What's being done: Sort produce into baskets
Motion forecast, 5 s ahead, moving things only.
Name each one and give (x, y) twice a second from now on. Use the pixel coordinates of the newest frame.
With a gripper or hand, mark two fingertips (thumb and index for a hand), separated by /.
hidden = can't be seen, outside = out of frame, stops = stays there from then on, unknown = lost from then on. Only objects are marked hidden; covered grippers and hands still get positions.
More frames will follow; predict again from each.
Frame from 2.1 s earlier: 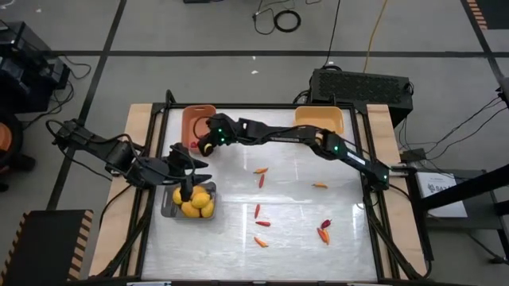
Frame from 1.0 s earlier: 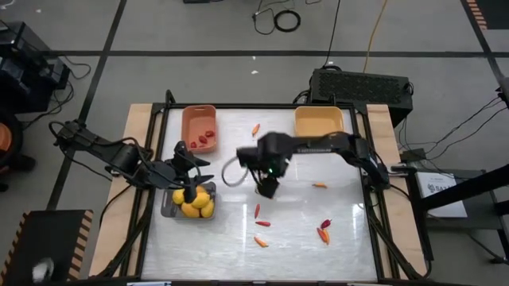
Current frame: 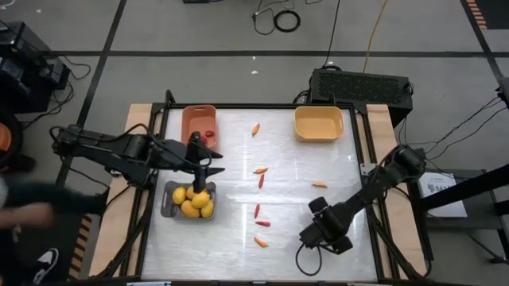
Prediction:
dark red pepper: hidden hidden hidden hidden hidden hidden (220, 138) (204, 131) (211, 143) stops
hand on the right: (50, 207)/(52, 218) (88, 100)/(93, 108) (107, 58)/(110, 67) (123, 33)/(125, 41) outside outside outside outside outside outside outside
robot's left gripper: (223, 157)/(225, 169) (230, 161)/(232, 173) (230, 162)/(232, 174) (230, 163)/(232, 175) (228, 163)/(230, 175) (210, 148)/(212, 161) (203, 147)/(205, 159) (201, 147)/(204, 158) (200, 147)/(203, 158) (207, 151)/(210, 162) (243, 166)/(245, 176)
robot's right gripper: (332, 232)/(327, 222) (332, 227)/(326, 218) (330, 228)/(324, 219) (328, 227)/(324, 221) (324, 220)/(323, 217) (258, 181)/(258, 178) (217, 134)/(218, 132) (198, 131)/(201, 127) (210, 132)/(214, 124) (263, 142)/(265, 133) (291, 163)/(293, 154)

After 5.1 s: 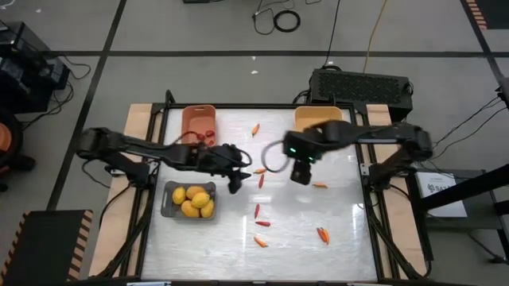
red chili pepper: (262, 181) (262, 180) (263, 180) (263, 179) (278, 166) (297, 140) (306, 125) stops
robot's left gripper: (247, 166)/(250, 175) (257, 174)/(263, 180) (258, 177)/(265, 183) (258, 181)/(262, 184) (276, 174)/(277, 175) (298, 135)/(298, 137) (306, 126)/(307, 127) (304, 123)/(308, 126) (282, 135)/(284, 141) (263, 157)/(263, 166) (262, 163)/(263, 171)
robot's right gripper: (295, 168)/(298, 159) (311, 185)/(315, 177) (310, 185)/(313, 177) (309, 185)/(313, 177) (310, 189)/(314, 182) (309, 189)/(314, 182) (307, 187)/(312, 180) (307, 187)/(312, 180) (315, 196)/(320, 189) (320, 228)/(326, 222) (322, 234)/(329, 228)

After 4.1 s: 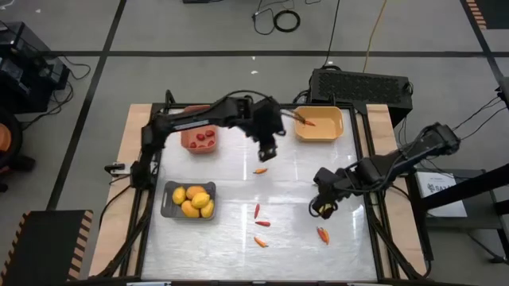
red-orange chili pepper: (321, 234) hidden hidden hidden hidden hidden hidden hidden hidden hidden (307, 132)
orange chili pepper: (326, 236) hidden hidden hidden hidden (360, 203) stops
robot's left gripper: (275, 141)/(277, 147) (262, 159)/(263, 167) (262, 164)/(263, 172) (263, 164)/(264, 172) (264, 163)/(265, 171) (264, 164)/(265, 172) (261, 178)/(261, 186) (259, 175)/(261, 184) (259, 174)/(260, 182) (244, 175)/(245, 184) (222, 167)/(221, 176)
robot's right gripper: (317, 203)/(322, 196) (321, 230)/(327, 223) (322, 234)/(329, 229) (323, 233)/(325, 231) (325, 232)/(326, 231) (320, 222)/(321, 222) (308, 159)/(308, 158) (311, 123)/(312, 123) (310, 131)/(315, 127) (293, 161)/(297, 156) (269, 220)/(270, 212)

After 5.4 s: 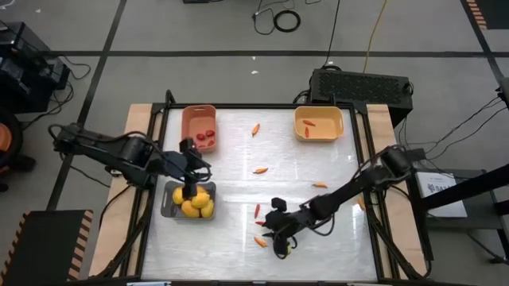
red chili pepper: (262, 223) (262, 222) (262, 221) (262, 220) (286, 163) hidden hidden hidden (329, 132) stops
robot's left gripper: (211, 166)/(212, 174) (213, 179)/(213, 186) (216, 179)/(216, 186) (218, 178)/(218, 186) (218, 178)/(219, 186) (224, 169)/(226, 176) (226, 160)/(229, 166) stops
robot's right gripper: (263, 236)/(262, 227) (260, 227)/(261, 219) (264, 227)/(266, 220) (263, 220)/(263, 220) (277, 172)/(278, 171) (320, 131)/(321, 130) (324, 123)/(330, 120) (325, 160)/(331, 156) (337, 188)/(342, 182) (355, 197)/(361, 190) (352, 200)/(361, 192)

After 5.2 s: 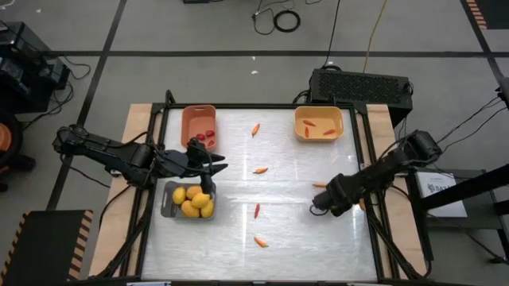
orange chili pepper: (361, 203) hidden hidden hidden hidden hidden (311, 130) stops
robot's left gripper: (226, 158)/(228, 165) (226, 156)/(228, 163) (227, 156)/(229, 163) (227, 156)/(229, 163) (227, 156)/(229, 163) (227, 160)/(229, 166) (227, 162)/(230, 168) (232, 173)/(234, 180) (232, 177)/(234, 184) stops
robot's right gripper: (353, 202)/(363, 196) (357, 200)/(364, 200) (358, 197)/(361, 197) (344, 199)/(345, 199) (314, 157)/(315, 157) (309, 120)/(311, 119) (306, 120)/(312, 117) (271, 150)/(274, 144) (260, 169)/(261, 163) (258, 176)/(258, 168) (262, 173)/(262, 172)

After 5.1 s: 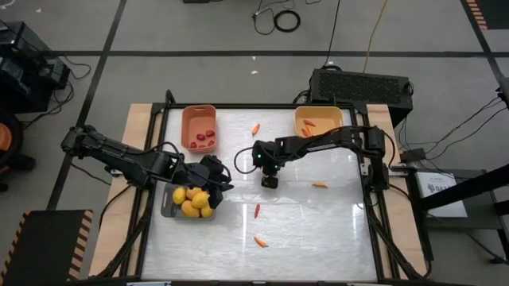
robot's left gripper: (232, 181)/(234, 187) (232, 180)/(234, 187) (233, 182)/(235, 188) (232, 182)/(235, 187) (231, 183)/(234, 189) (227, 187)/(228, 194) (224, 191)/(223, 198) stops
robot's right gripper: (263, 171)/(263, 171) (272, 136)/(272, 136) (299, 117)/(300, 117) (308, 117)/(311, 115) (300, 127)/(307, 122) (270, 177)/(275, 170) (257, 244)/(260, 234) (258, 245)/(262, 238) (260, 246)/(264, 239) (266, 244)/(266, 243) (275, 184)/(275, 184)

